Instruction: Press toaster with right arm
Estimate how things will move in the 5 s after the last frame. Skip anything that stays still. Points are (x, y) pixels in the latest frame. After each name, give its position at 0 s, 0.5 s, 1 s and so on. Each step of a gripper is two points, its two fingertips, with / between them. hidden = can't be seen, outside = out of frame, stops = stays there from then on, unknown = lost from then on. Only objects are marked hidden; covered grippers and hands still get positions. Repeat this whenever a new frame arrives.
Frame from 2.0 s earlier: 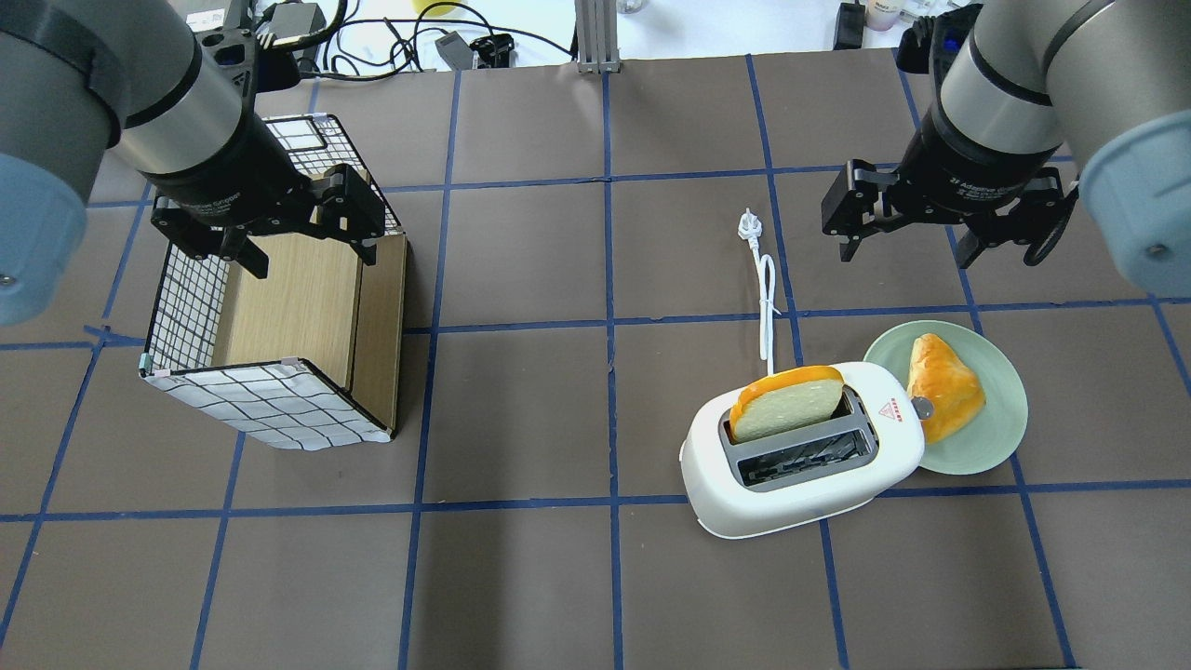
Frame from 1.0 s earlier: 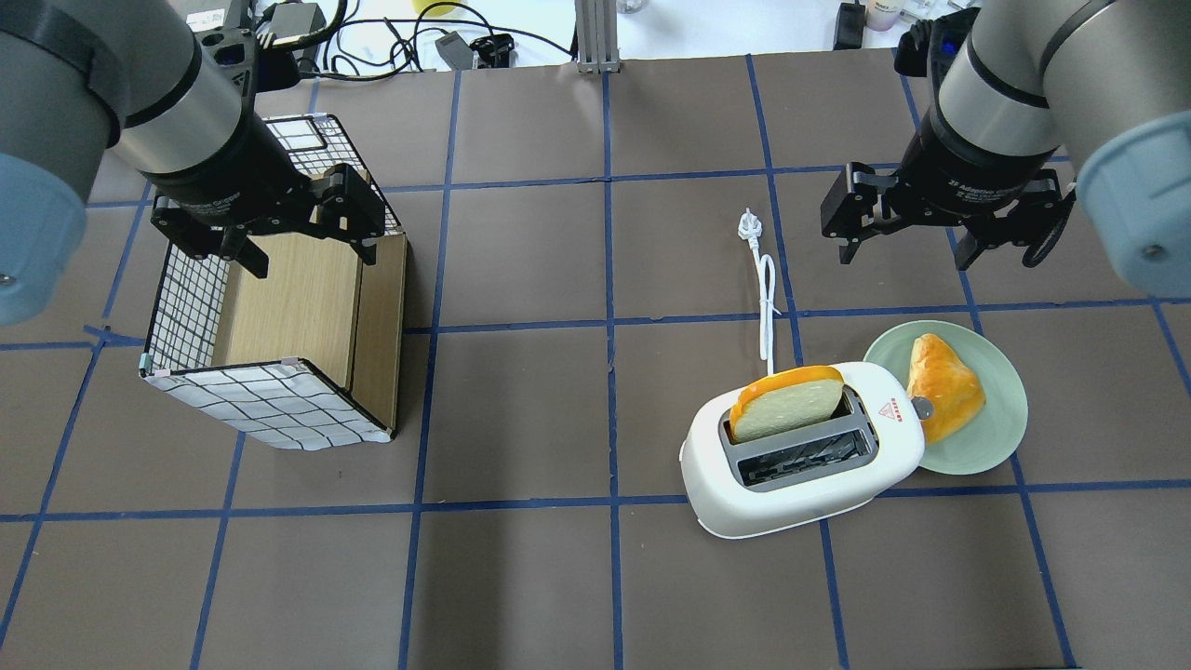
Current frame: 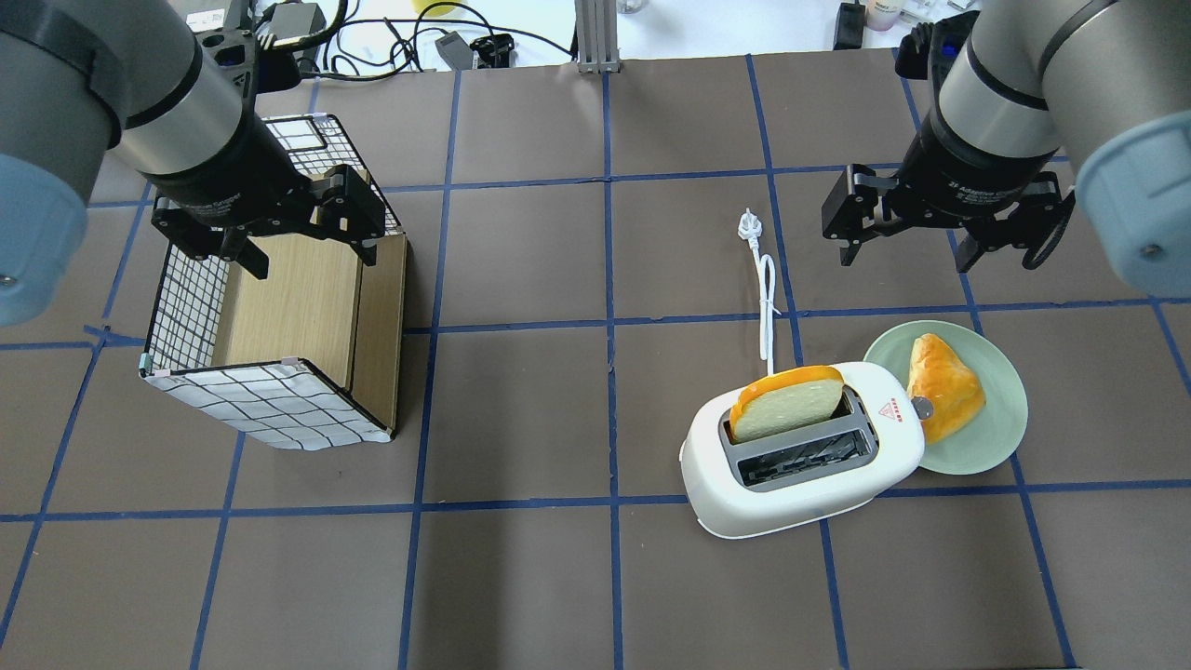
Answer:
robot's right gripper: (848, 257)/(954, 263) (849, 255)/(956, 262) (852, 256)/(952, 262) (877, 271)/(922, 274) (958, 273)/(958, 273) (976, 303)/(976, 303) (949, 359)/(949, 359) (939, 397)/(939, 397) (932, 408)/(933, 408) stops

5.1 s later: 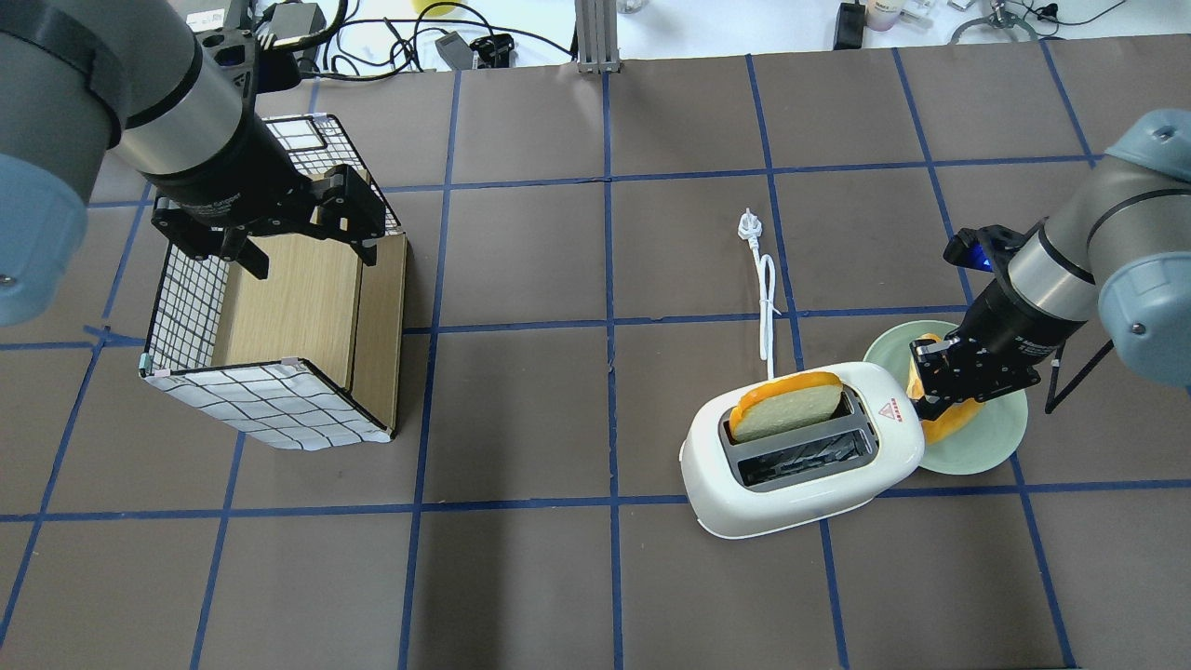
robot's right gripper: (923, 415)/(924, 415) (918, 415)/(919, 416) (914, 419)/(914, 419) (913, 421)/(913, 421) (940, 383)/(941, 383) (964, 326)/(1030, 330) (971, 296)/(1070, 308) (890, 270)/(991, 283) (818, 268)/(920, 282) (803, 271)/(904, 284) (807, 253)/(908, 265)

